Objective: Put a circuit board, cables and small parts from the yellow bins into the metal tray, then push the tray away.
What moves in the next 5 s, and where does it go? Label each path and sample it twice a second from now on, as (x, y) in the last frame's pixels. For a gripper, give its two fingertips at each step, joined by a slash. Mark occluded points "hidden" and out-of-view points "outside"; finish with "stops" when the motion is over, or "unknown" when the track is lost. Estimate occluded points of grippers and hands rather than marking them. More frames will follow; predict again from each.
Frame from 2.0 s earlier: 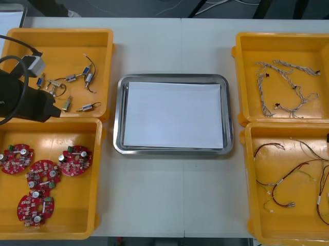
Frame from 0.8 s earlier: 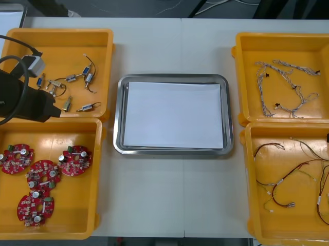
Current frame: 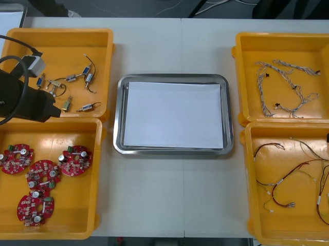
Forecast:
robot's left gripper: (59, 114)/(42, 111) (59, 114)/(42, 111) (59, 114)/(42, 111) (59, 114)/(42, 111) (63, 117)/(46, 115) (54, 121)/(38, 118) (19, 163)/outside (17, 167)/outside (46, 169)/(27, 174) (54, 177)/(36, 182) (57, 178)/(39, 182)
robot's right gripper: (328, 140)/outside (328, 140)/outside (328, 140)/outside (328, 140)/outside (328, 141)/outside (323, 149)/outside (311, 169)/outside (309, 172)/(323, 162) (301, 170)/(308, 153) (295, 170)/(296, 152) (288, 177)/(290, 159)

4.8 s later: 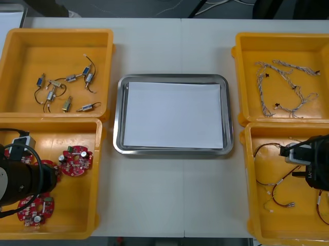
round red circuit board: (43, 176) (43, 176) (43, 176) (43, 176) (43, 176) (44, 175) (45, 174) (36, 168) (27, 157) (41, 127) (81, 102)
red, black and yellow cable: (290, 180) (290, 180) (290, 180) (290, 180) (290, 180) (290, 180) (290, 180) (288, 182) (287, 184) (294, 185) (303, 179)
robot's left gripper: (55, 179)/(36, 183) (59, 177)/(41, 181) (59, 181)/(41, 183) (59, 181)/(41, 183) (58, 182)/(41, 184) (55, 184)/(48, 185) (53, 185)/(51, 185) (44, 185)/(43, 185) (36, 166)/(34, 167) (47, 133)/(45, 133) (95, 116)/(93, 116)
robot's right gripper: (293, 173)/(293, 155) (286, 182)/(287, 164) (289, 184)/(291, 166) (283, 185)/(285, 168) (279, 188)/(281, 172) (280, 189)/(282, 173) (278, 189)/(280, 173) (279, 181)/(279, 181) (277, 182)/(277, 181) (293, 183)/(293, 182) (305, 174)/(306, 173)

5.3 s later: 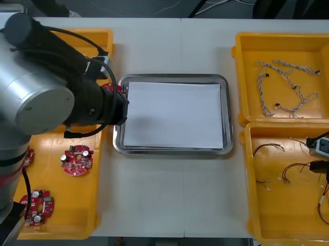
round red circuit board: (111, 100) hidden hidden hidden hidden hidden hidden hidden (141, 127) stops
red, black and yellow cable: (307, 174) (315, 170) (315, 153) (312, 136) (305, 128) (299, 126) (290, 125) (278, 125) (265, 124) (249, 122) (223, 120)
robot's left gripper: (117, 115)/(115, 115) (131, 128)/(129, 128) (144, 131)/(142, 131) (144, 135)/(143, 135) (146, 138)/(145, 137) (150, 138)/(141, 136) (143, 128)/(133, 127) (119, 92)/(104, 92) (46, 93)/(30, 91) (32, 106)/(17, 107) (40, 93)/(26, 94)
robot's right gripper: (310, 168)/(310, 168) (324, 165)/(324, 165) outside (324, 135)/(325, 135) (319, 125)/(319, 124) (307, 122)/(307, 122) (298, 121)/(298, 121) (288, 122)/(289, 122) (266, 120)/(267, 120) (250, 115)/(250, 115) (219, 114)/(219, 114)

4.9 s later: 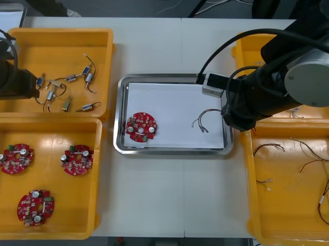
red, black and yellow cable: (226, 119) (212, 126) (207, 132) (203, 135) (198, 135) stops
robot's left gripper: (37, 95)/(22, 96) (51, 93)/(37, 93) (63, 99)/(50, 99) (70, 101)/(58, 101) (74, 103)/(62, 102) (75, 101)/(63, 100) (76, 107)/(64, 106) (74, 107)/(65, 107) (72, 108)/(66, 108) (72, 108)/(68, 108) (68, 104)/(63, 104)
robot's right gripper: (223, 114)/(223, 113) (204, 119)/(204, 119) (197, 128)/(197, 128) (199, 132)/(199, 131) (189, 129)/(189, 128) (187, 136)/(190, 121) (194, 135)/(196, 120) (214, 116)/(218, 101) (252, 95)/(264, 83) (289, 85)/(305, 81) (314, 77)/outside

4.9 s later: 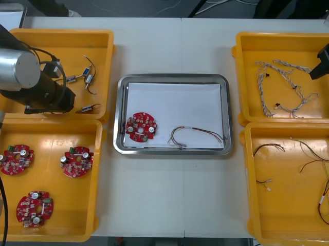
small brass solenoid with lead: hidden (58, 82) (73, 84) (98, 87) (125, 96) hidden hidden hidden hidden hidden hidden
robot's left gripper: (68, 108)/(64, 108) (67, 90)/(62, 90) (64, 79)/(60, 79) (100, 85)/(96, 84) (137, 101)/(133, 101) (142, 97)/(138, 97) (139, 95)/(135, 95) (140, 100)/(136, 100) (140, 100)/(136, 100) (141, 100)/(135, 100) (143, 99)/(132, 99)
robot's right gripper: (312, 78)/outside (319, 73)/outside (313, 69)/outside (311, 69)/(328, 65) (316, 77)/outside (308, 81)/(325, 84) (308, 92)/(324, 99) (301, 95)/(317, 102) (296, 102)/(311, 110) (291, 102)/(305, 111) (289, 98)/(301, 108)

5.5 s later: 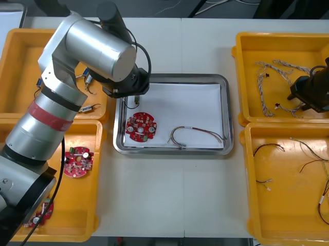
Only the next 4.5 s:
grey twisted wire bundle: (298, 104) (296, 104) (296, 103) (293, 89) (314, 81) (316, 77) (312, 74) (297, 74) (273, 78) (253, 83)
robot's left gripper: (142, 91)/(127, 93) (129, 81)/(111, 84) (100, 79)/(81, 81) (63, 94)/(45, 93) (43, 116)/(25, 114) (39, 131)/(21, 127) (38, 134)/(20, 130) (37, 129)/(19, 126) (38, 111)/(20, 109) (39, 93)/(20, 92)
robot's right gripper: (289, 99)/(302, 109) (297, 104)/(297, 104) (297, 102)/(297, 102) (297, 87)/(297, 87) (318, 75)/(319, 75) (324, 72)/(325, 72) (306, 72)/(307, 72) (294, 69)/(294, 69) (276, 74)/(277, 74) (251, 81)/(251, 81)

